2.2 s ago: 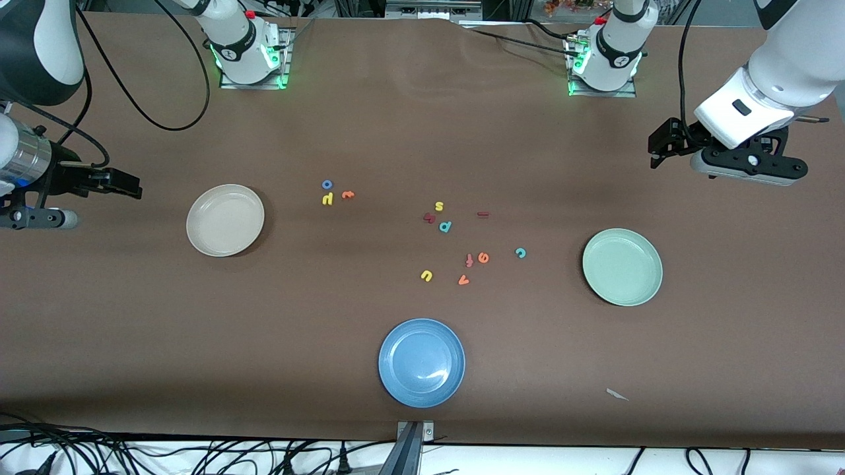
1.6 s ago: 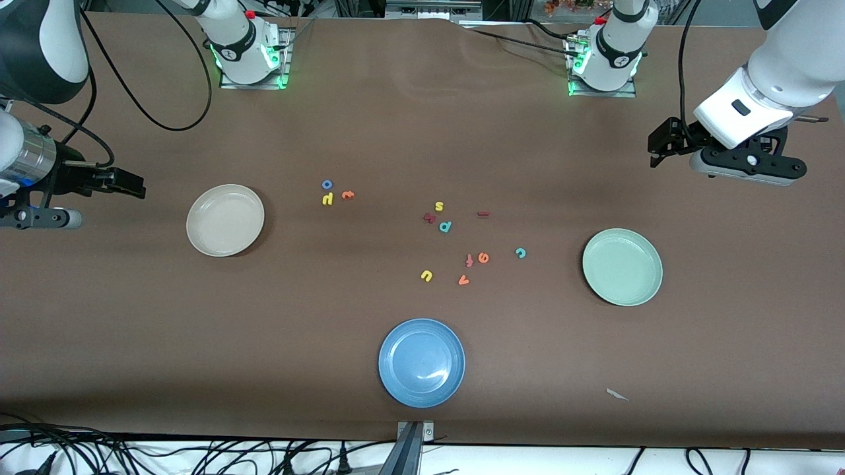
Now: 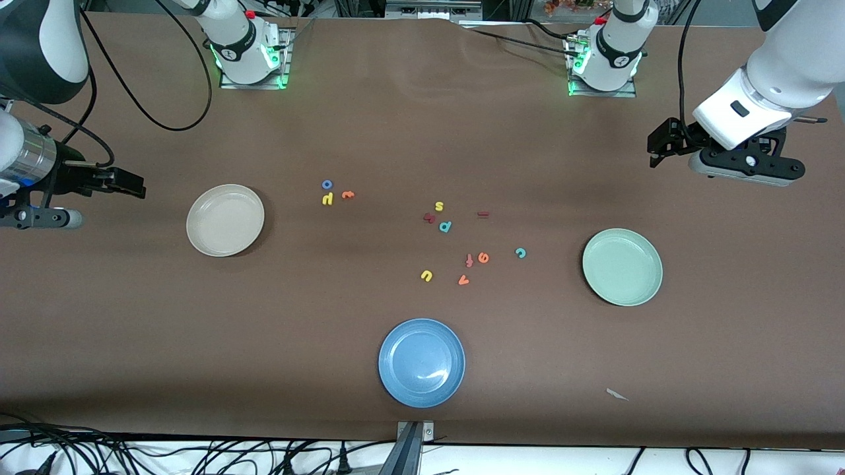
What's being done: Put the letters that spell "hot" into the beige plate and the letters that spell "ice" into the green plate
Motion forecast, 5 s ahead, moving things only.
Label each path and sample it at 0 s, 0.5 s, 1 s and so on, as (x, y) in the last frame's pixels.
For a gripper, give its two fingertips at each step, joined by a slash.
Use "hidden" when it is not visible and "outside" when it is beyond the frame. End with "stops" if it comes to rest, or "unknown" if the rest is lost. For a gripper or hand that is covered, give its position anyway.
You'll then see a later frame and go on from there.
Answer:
robot's left gripper: (653, 163)/(705, 172) (653, 163)/(705, 172) (653, 163)/(705, 172) (653, 163)/(705, 172) (653, 163)/(705, 172) (645, 159)/(696, 169) (645, 157)/(697, 167) (650, 163)/(702, 173) (648, 168)/(700, 178) (614, 179)/(662, 191) (549, 206)/(587, 223)
robot's right gripper: (94, 193)/(143, 195) (95, 193)/(143, 194) (95, 193)/(143, 194) (95, 193)/(143, 194) (95, 193)/(143, 194) (95, 193)/(143, 194) (95, 193)/(143, 194) (95, 192)/(143, 194) (101, 189)/(147, 194) (138, 183)/(185, 188) (221, 196)/(264, 201)

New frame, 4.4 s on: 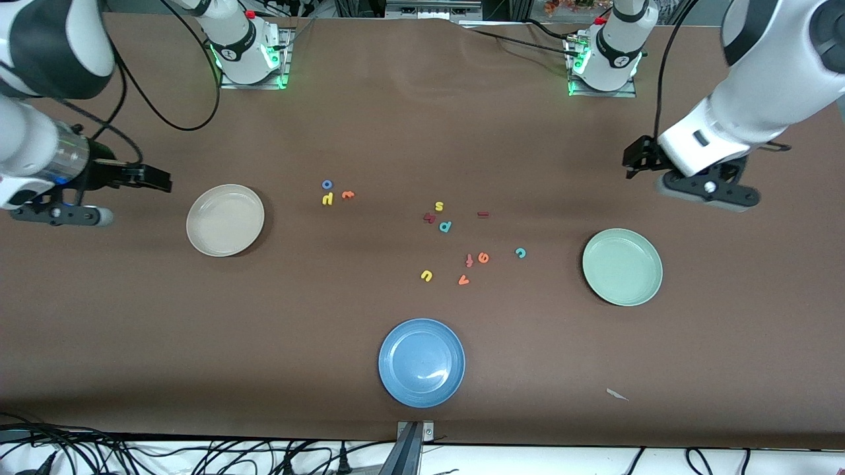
robot's left gripper: (631, 173)/(681, 185) (565, 195)/(606, 211) (523, 231)/(557, 248) (513, 241)/(544, 257) (507, 244)/(533, 258) (503, 243)/(525, 256) (512, 248)/(525, 256) (518, 249)/(526, 254) (578, 258)/(588, 263) (619, 269)/(629, 273) (590, 266)/(617, 279)
robot's right gripper: (121, 185)/(168, 188) (194, 188)/(239, 193) (266, 207)/(305, 211) (304, 198)/(338, 201) (319, 196)/(343, 199) (321, 200)/(339, 201) (324, 202)/(333, 202) (321, 201)/(330, 201) (265, 206)/(276, 206) (210, 219)/(220, 219) (205, 226)/(218, 224)

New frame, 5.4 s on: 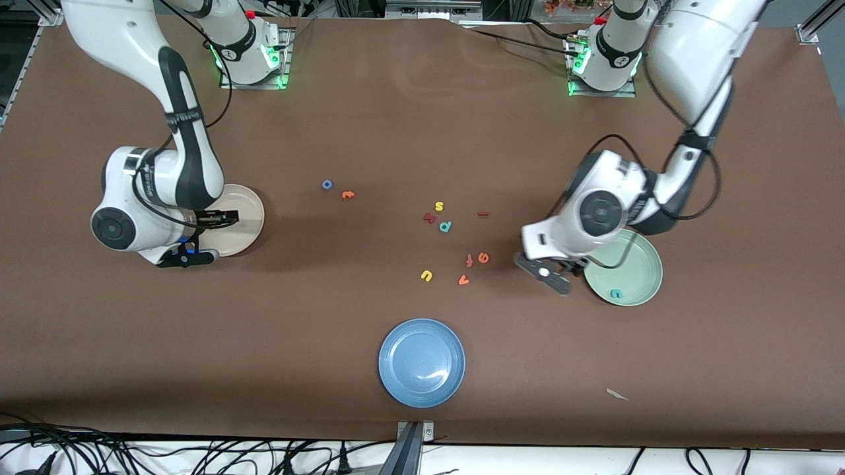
blue letter o: (327, 185) (327, 185) hidden hidden hidden hidden hidden hidden hidden hidden (227, 211)
orange letter e: (483, 257) hidden hidden hidden hidden hidden hidden hidden hidden (610, 273) (610, 273)
robot's left gripper: (531, 246)/(562, 267) (485, 243)/(512, 265) (477, 250)/(501, 270) (475, 248)/(495, 267) (479, 254)/(490, 264) (507, 256)/(516, 262) (586, 264)/(596, 269) (607, 261)/(621, 268) (578, 250)/(612, 270) (532, 228)/(562, 254) (495, 214)/(518, 243)
robot's right gripper: (201, 219)/(233, 216) (268, 197)/(301, 201) (308, 183)/(337, 189) (310, 180)/(335, 185) (317, 182)/(330, 185) (319, 183)/(328, 184) (316, 177)/(326, 180) (250, 194)/(260, 195) (222, 208)/(232, 208) (216, 206)/(244, 205) (271, 199)/(306, 203)

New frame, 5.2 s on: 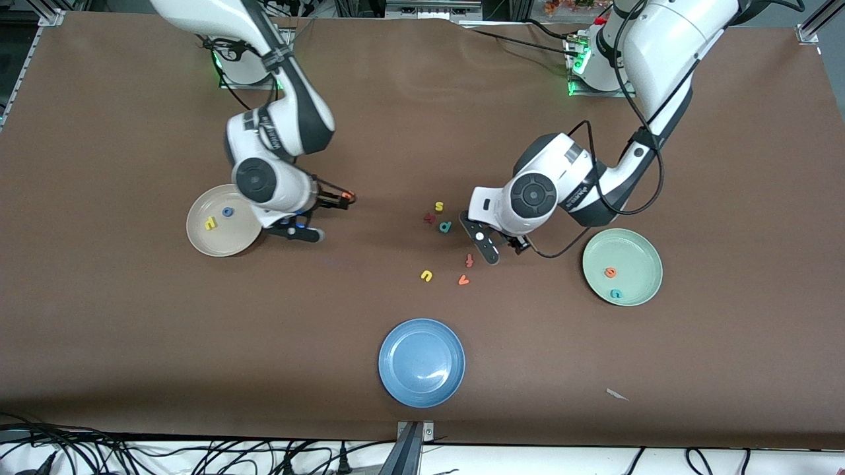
orange letter t: (347, 195) hidden hidden hidden hidden hidden hidden (331, 142) (331, 142) (331, 142) hidden
robot's left gripper: (491, 211)/(511, 241) (480, 197)/(492, 224) (476, 197)/(484, 222) (475, 193)/(481, 216) (477, 197)/(482, 218) (479, 202)/(482, 220) (479, 207)/(481, 215) (482, 212)/(483, 215) (531, 216)/(533, 219) (616, 232)/(619, 235) (618, 248)/(627, 254)
robot's right gripper: (306, 198)/(340, 204) (325, 193)/(356, 201) (331, 193)/(358, 200) (335, 193)/(357, 199) (343, 195)/(353, 198) (342, 190)/(350, 193) (328, 191)/(335, 194) (288, 198)/(296, 199) (291, 187)/(309, 189) (314, 161)/(344, 159) (319, 156)/(348, 153)

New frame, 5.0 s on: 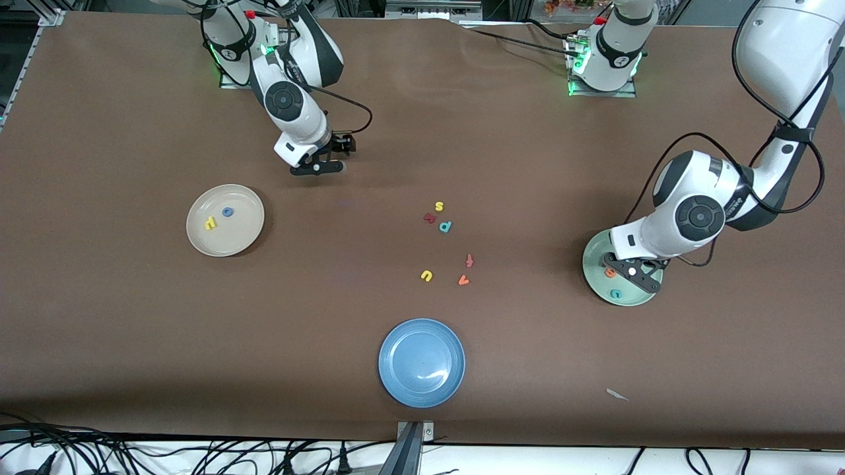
robot's left gripper: (618, 248)/(628, 255) (613, 248)/(645, 268) (613, 248)/(646, 269) (615, 248)/(648, 269) (615, 249)/(648, 269) (616, 249)/(649, 270) (616, 250)/(649, 270) (616, 250)/(649, 270) (618, 257)/(653, 278) (626, 246)/(667, 265) (641, 242)/(689, 254)
robot's right gripper: (319, 156)/(347, 153) (315, 149)/(341, 146) (322, 149)/(339, 148) (327, 149)/(334, 148) (329, 148)/(332, 148) (329, 144)/(332, 144) (327, 144)/(330, 144) (272, 180)/(275, 180) (222, 214)/(225, 214) (230, 225)/(241, 225) (191, 218)/(229, 221)

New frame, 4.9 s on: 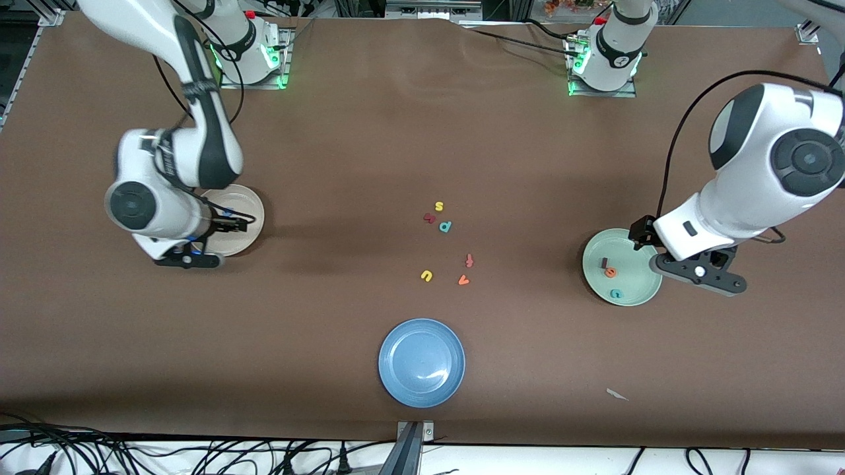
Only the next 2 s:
robot's left gripper: (637, 245)/(684, 260) (681, 225)/(731, 232) (701, 208)/(754, 212) (699, 207)/(752, 211) unknown
robot's right gripper: (208, 226)/(239, 228) (142, 187)/(188, 192) (110, 183)/(160, 189) (91, 196)/(140, 200) unknown

